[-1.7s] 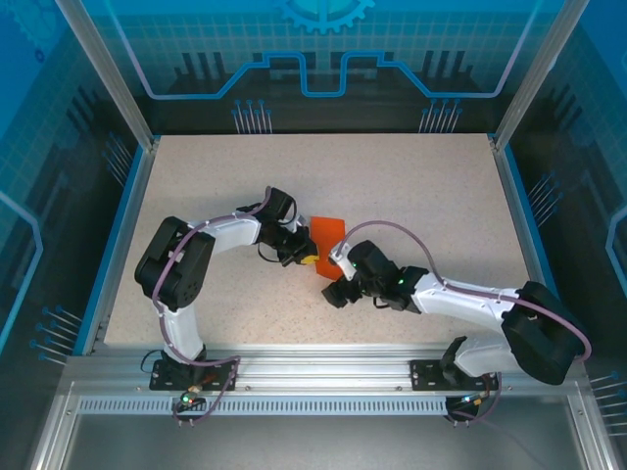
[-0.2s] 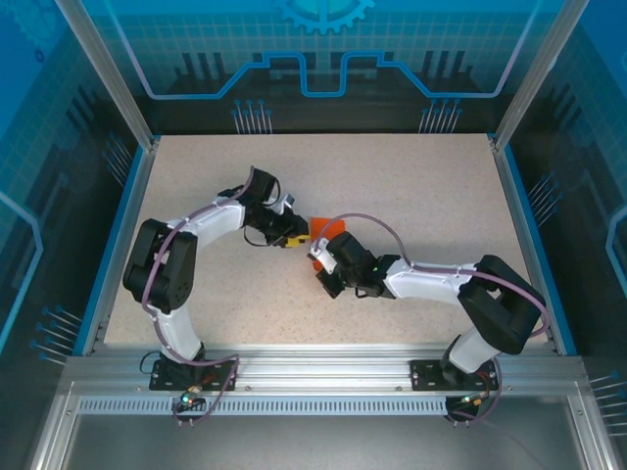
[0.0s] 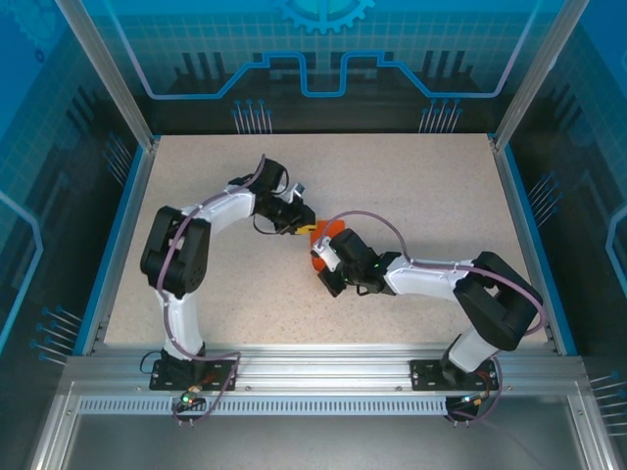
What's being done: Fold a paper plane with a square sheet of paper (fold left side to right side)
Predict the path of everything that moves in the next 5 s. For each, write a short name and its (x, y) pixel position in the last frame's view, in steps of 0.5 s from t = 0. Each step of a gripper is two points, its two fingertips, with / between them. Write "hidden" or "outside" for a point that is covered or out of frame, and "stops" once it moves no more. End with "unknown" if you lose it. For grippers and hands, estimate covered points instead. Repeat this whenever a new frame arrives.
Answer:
robot's left gripper: (313, 230)/(316, 227) (327, 241)/(330, 239) (326, 243)/(328, 243) (326, 243)/(328, 243) (327, 244)/(328, 243) (327, 244)/(328, 243) (327, 244)/(328, 243) (327, 244)/(328, 243) (327, 244)/(329, 243) (325, 242)/(332, 240) (308, 232)/(313, 231)
robot's right gripper: (322, 274)/(322, 274) (322, 274)/(322, 274) (329, 266)/(329, 266) (337, 260)/(337, 260) (342, 259)/(342, 259) stops

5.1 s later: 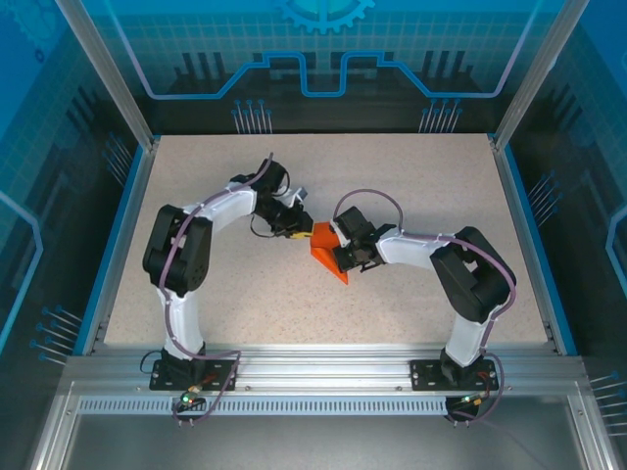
robot's left gripper: (309, 236)/(313, 234) (326, 256)/(329, 255) (325, 260)/(328, 259) stops
robot's right gripper: (342, 258)/(342, 258) (342, 259)/(342, 259) (342, 259)/(342, 259) (342, 259)/(342, 259) (341, 259)/(343, 258) (343, 252)/(344, 252) (331, 268)/(331, 268) (331, 271)/(331, 271) (333, 274)/(333, 274) (337, 276)/(337, 276) (343, 282)/(343, 282)

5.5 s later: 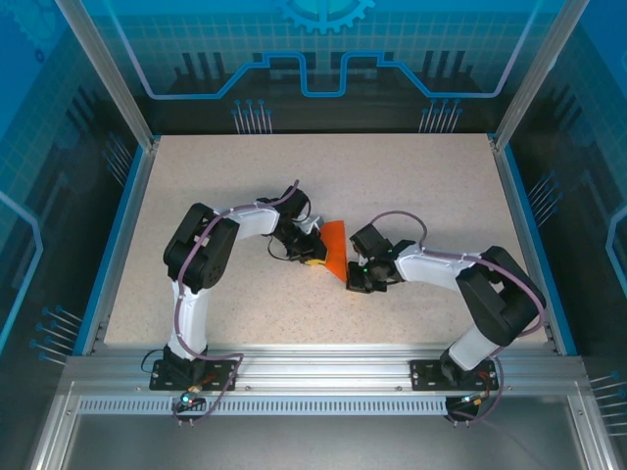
robot's left gripper: (322, 263)/(324, 263) (322, 263)/(325, 263) (322, 263)/(326, 262) (330, 266)/(332, 266) (328, 268)/(330, 268) (316, 256)/(317, 256) (308, 252)/(311, 251) (294, 241)/(306, 238) (300, 255)/(313, 249) (303, 259)/(317, 253) (317, 251)/(327, 246)
robot's right gripper: (351, 287)/(351, 287) (338, 271)/(338, 271) (341, 278)/(341, 278) (341, 277)/(341, 277) (341, 277)/(341, 277) (341, 278)/(341, 278) (341, 277)/(341, 277) (333, 246)/(346, 244) (338, 256)/(346, 253) (346, 253)/(346, 253) (346, 253)/(348, 253)

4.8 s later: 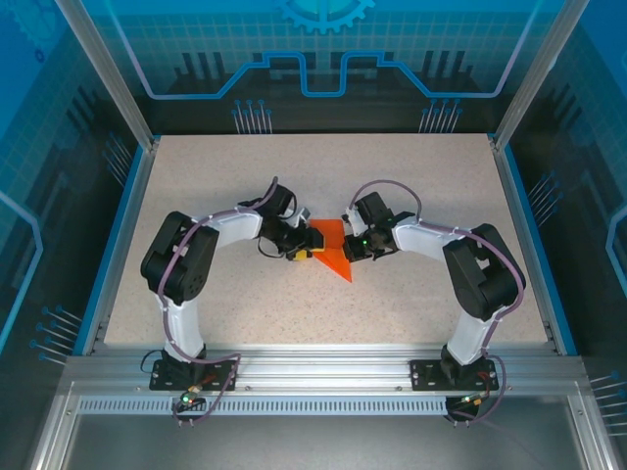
robot's left gripper: (311, 256)/(323, 250) (321, 246)/(330, 242) (324, 241)/(330, 238) (324, 240)/(330, 237) (315, 240)/(327, 233) (300, 230)/(308, 225) (313, 250)/(321, 245) (314, 248)/(324, 243) stops
robot's right gripper: (347, 253)/(347, 253) (349, 247)/(360, 244) (339, 271)/(351, 265) (336, 267)/(344, 263) (340, 267)/(341, 267) (334, 268)/(334, 268) (332, 266)/(332, 266) (332, 268)/(332, 268) (333, 272)/(334, 272) (331, 271)/(335, 270) (334, 256)/(341, 257)

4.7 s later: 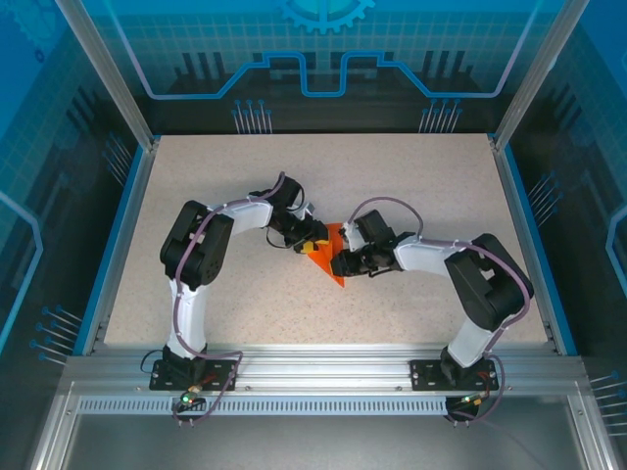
robot's left gripper: (317, 250)/(327, 244) (317, 250)/(327, 244) (317, 250)/(327, 244) (317, 250)/(327, 244) (317, 250)/(327, 244) (317, 250)/(327, 244) (317, 250)/(327, 244) (316, 250)/(328, 244) (325, 239)/(330, 236) (333, 244)/(334, 244) (330, 249)/(331, 249)
robot's right gripper: (333, 269)/(339, 268) (331, 256)/(338, 257) (329, 254)/(332, 255) (334, 255)/(334, 255) (338, 256)/(338, 256) stops

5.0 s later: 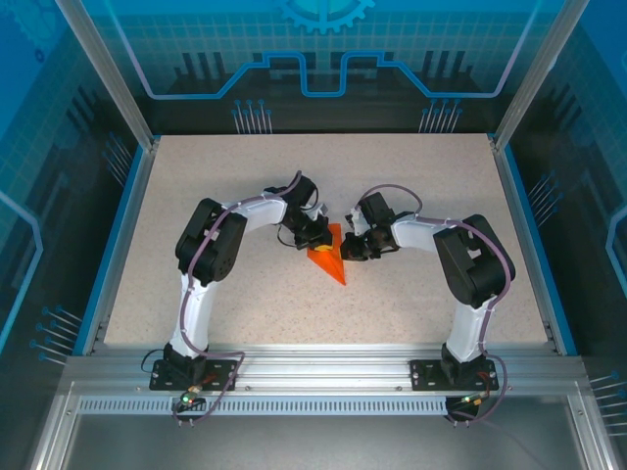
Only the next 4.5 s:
robot's right gripper: (343, 257)/(343, 257) (343, 247)/(349, 247) (334, 267)/(335, 267) (336, 273)/(337, 273) (338, 276)/(339, 276) (339, 279)/(339, 279) (340, 282)/(341, 282) (343, 287)/(344, 287) (351, 297)/(352, 297) (339, 275)/(340, 275)

